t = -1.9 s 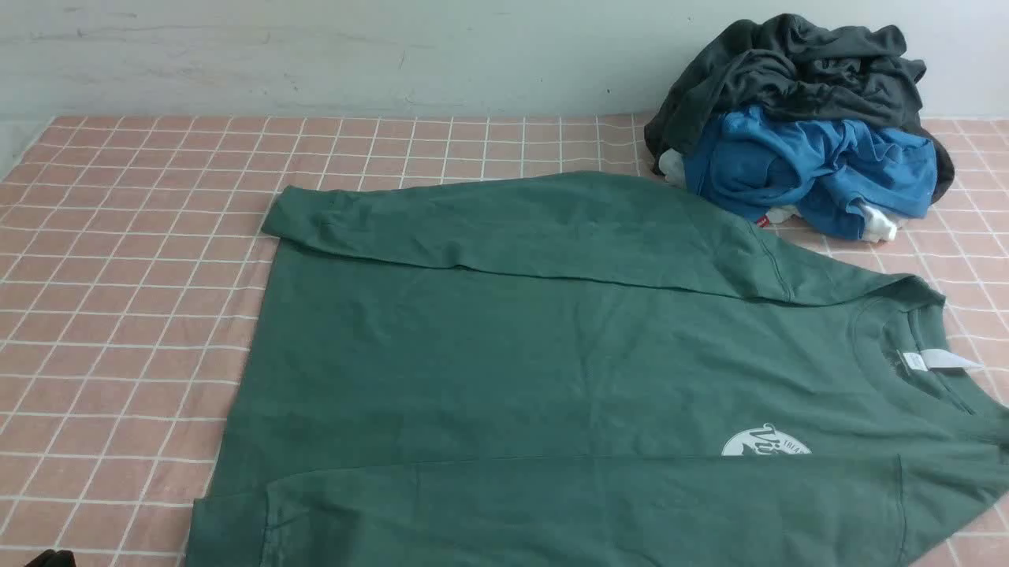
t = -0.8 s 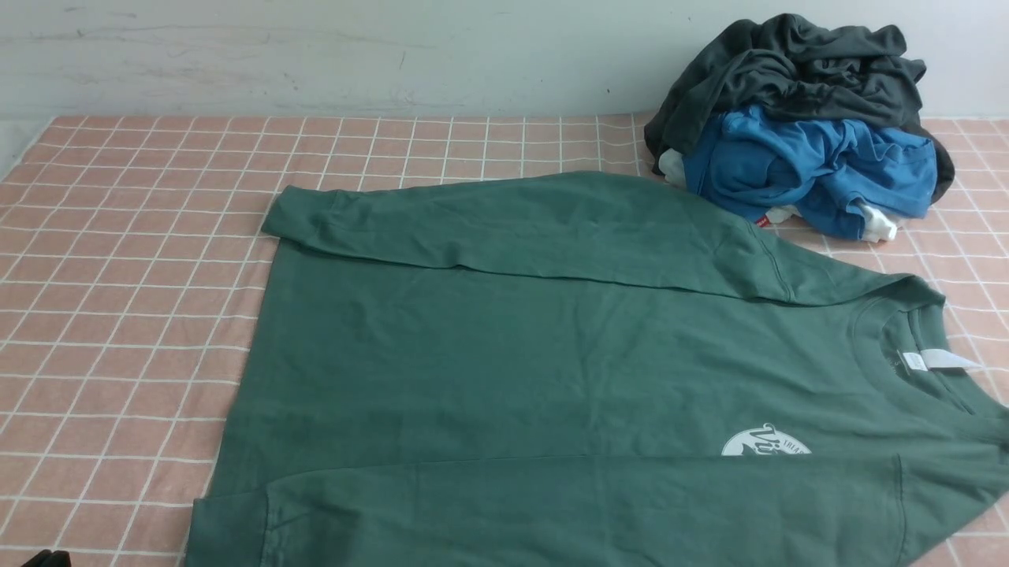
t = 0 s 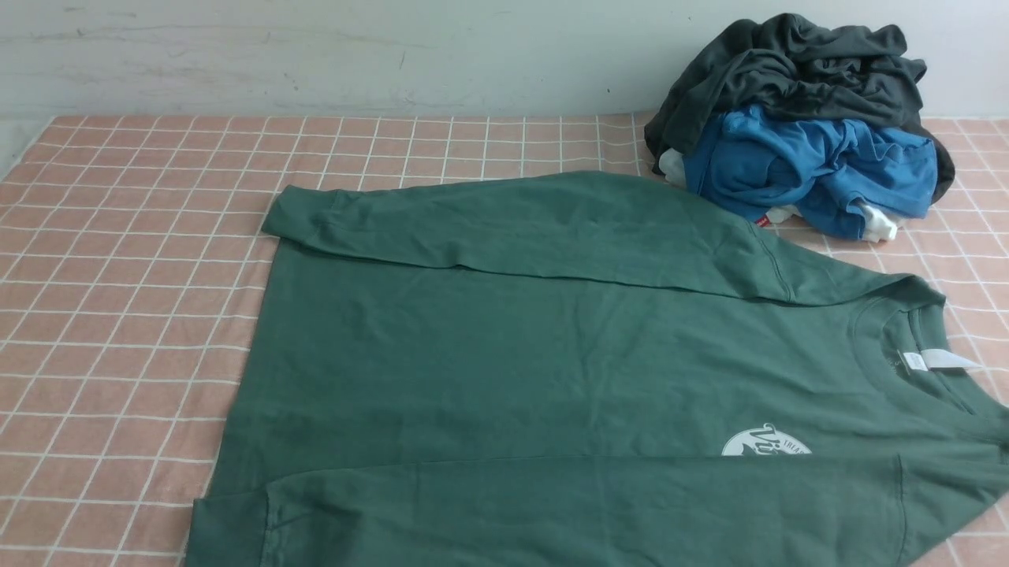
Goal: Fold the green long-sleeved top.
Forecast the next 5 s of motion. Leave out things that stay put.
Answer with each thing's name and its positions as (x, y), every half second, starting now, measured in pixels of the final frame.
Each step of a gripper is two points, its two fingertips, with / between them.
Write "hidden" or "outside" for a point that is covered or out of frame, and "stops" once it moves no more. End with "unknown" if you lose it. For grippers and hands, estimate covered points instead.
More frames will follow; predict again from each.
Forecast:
robot's left gripper: outside outside (161, 493)/(177, 492) (199, 503)/(216, 502) (213, 347)/(214, 347) (254, 284)/(256, 285) (258, 206)/(295, 203) (272, 222)/(273, 222) (203, 242)/(205, 242) (183, 366)/(192, 368) (208, 491)/(241, 536)
robot's right gripper: outside outside outside (851, 534)/(851, 534) (856, 531)/(856, 531) (857, 530)/(857, 530) (856, 526)/(856, 526) (857, 525)/(857, 525) (858, 528)/(858, 528) (853, 531)/(853, 531) (852, 553)/(852, 553)

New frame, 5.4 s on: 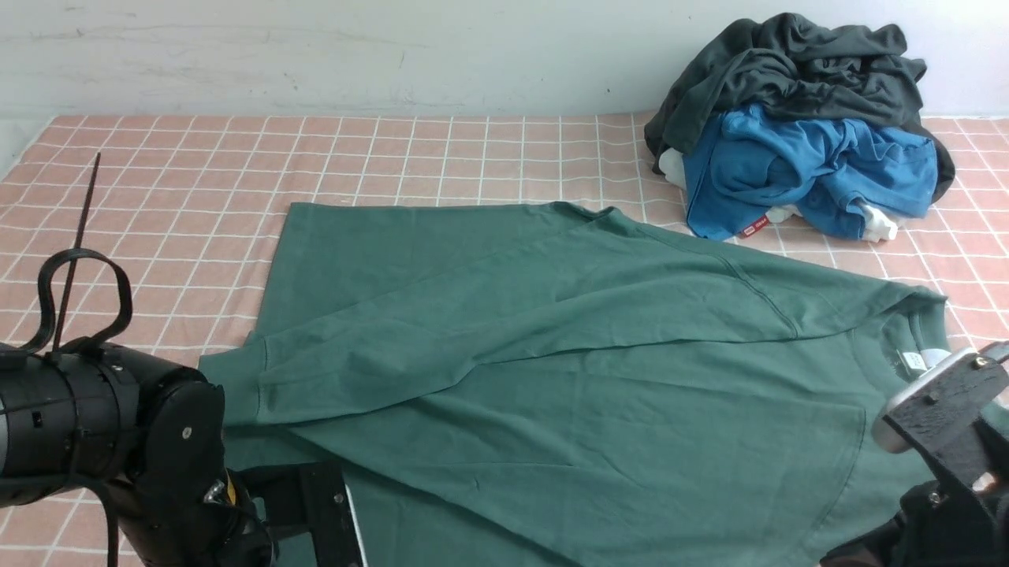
green long-sleeved top: (571, 408) (571, 408) (571, 408) (571, 408) (569, 404) (565, 393) (564, 351) (561, 299) (568, 294) stops
robot's left gripper: outside outside outside outside outside outside (203, 449)/(204, 450) (261, 201)/(262, 201) (278, 186)/(306, 189) (277, 161)/(305, 166) (278, 120)/(299, 124)
robot's right gripper: outside outside outside (850, 544)/(850, 544) (933, 548)/(927, 505) (896, 520)/(892, 503) (919, 401)/(920, 399) (806, 218)/(806, 217) (789, 207)/(804, 197) (641, 275)/(642, 273) (638, 131)/(646, 128)

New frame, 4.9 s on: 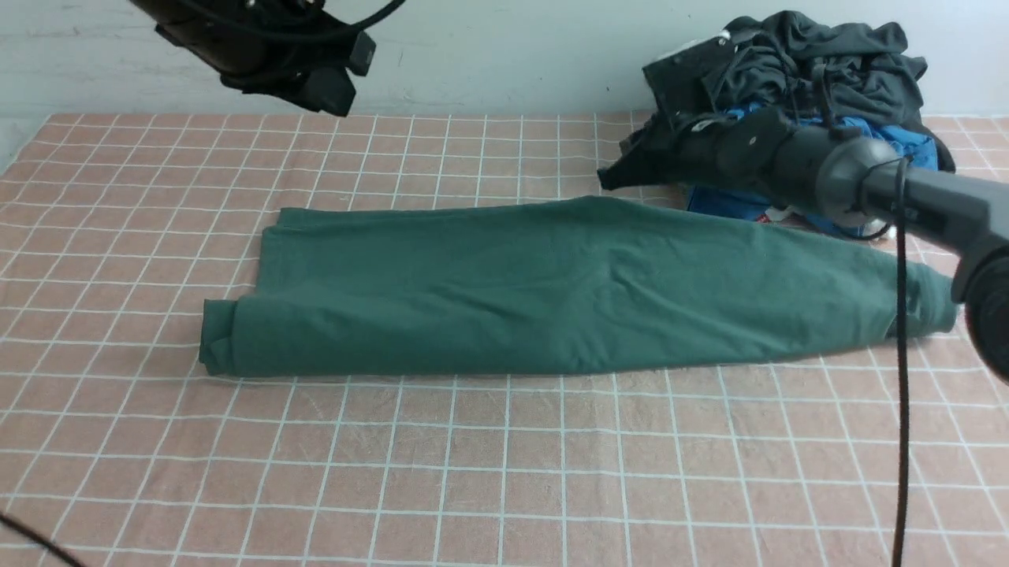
green long-sleeved top: (568, 293) (568, 293) (568, 293) (585, 291) (558, 289) (541, 292) (538, 299) stops
robot's left gripper: (322, 96)/(341, 100) (113, 400)/(137, 405) (123, 462)/(147, 467) (118, 477)/(142, 482) (95, 435)/(121, 440) (99, 472)/(124, 477) (63, 472)/(91, 478) (44, 469)/(73, 475) (3, 454)/(34, 461) stops
robot's right gripper: (625, 155)/(628, 153) (833, 239)/(876, 234) (904, 321)/(960, 323) (950, 302)/(955, 302) (776, 99)/(779, 99) (398, 240)/(421, 239) (453, 230)/(470, 225) (336, 247)/(336, 247) (393, 336)/(393, 336) outside (791, 253)/(791, 253)

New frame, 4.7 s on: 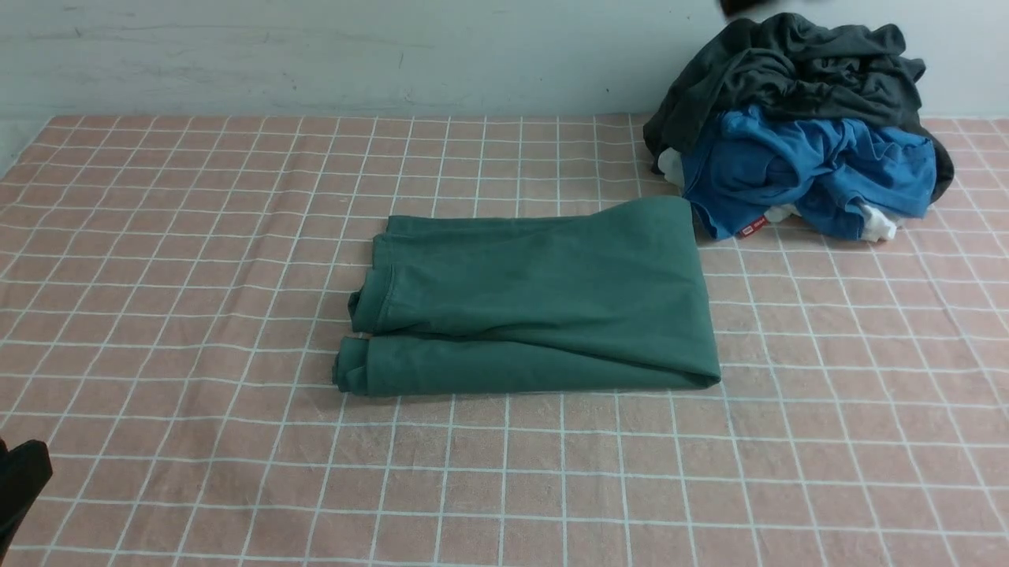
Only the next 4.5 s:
robot's left gripper: (1, 452)/(32, 459) (1, 452)/(32, 459) (1, 452)/(32, 459) (1, 452)/(33, 459) (2, 452)/(33, 459) (65, 559)/(93, 565) outside outside stops
robot's right gripper: outside (803, 395)/(803, 395) outside outside outside stops

